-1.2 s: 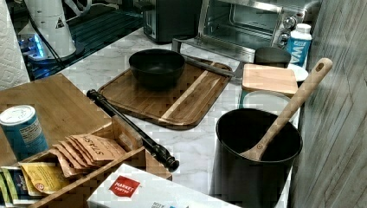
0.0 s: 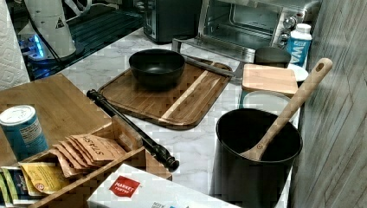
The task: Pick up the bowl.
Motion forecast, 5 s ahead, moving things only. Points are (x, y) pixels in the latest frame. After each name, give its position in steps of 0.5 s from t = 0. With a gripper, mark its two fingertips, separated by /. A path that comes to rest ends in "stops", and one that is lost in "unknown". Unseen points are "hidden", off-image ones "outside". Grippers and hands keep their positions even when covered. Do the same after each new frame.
black bowl: (157, 69) (157, 69) (157, 69) (157, 69) (157, 69) (157, 69) (157, 69) (155, 67) (152, 63) (166, 42) (192, 9)
robot gripper: outside outside (110, 27)/(145, 24) (110, 49)/(142, 47) (113, 59)/(141, 55) (117, 65)/(141, 60) (121, 72)/(141, 65) (122, 71)/(136, 65) (121, 65)/(128, 62) (137, 43)/(141, 41) (163, 9)/(167, 7)

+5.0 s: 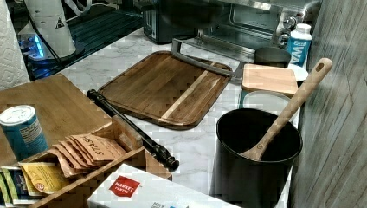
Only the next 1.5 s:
black bowl: (192, 9) (194, 7) (195, 5) (196, 3)
robot gripper: (163, 9)/(167, 7) (165, 7)/(169, 5) (167, 5)/(171, 3) (168, 3)/(172, 2)

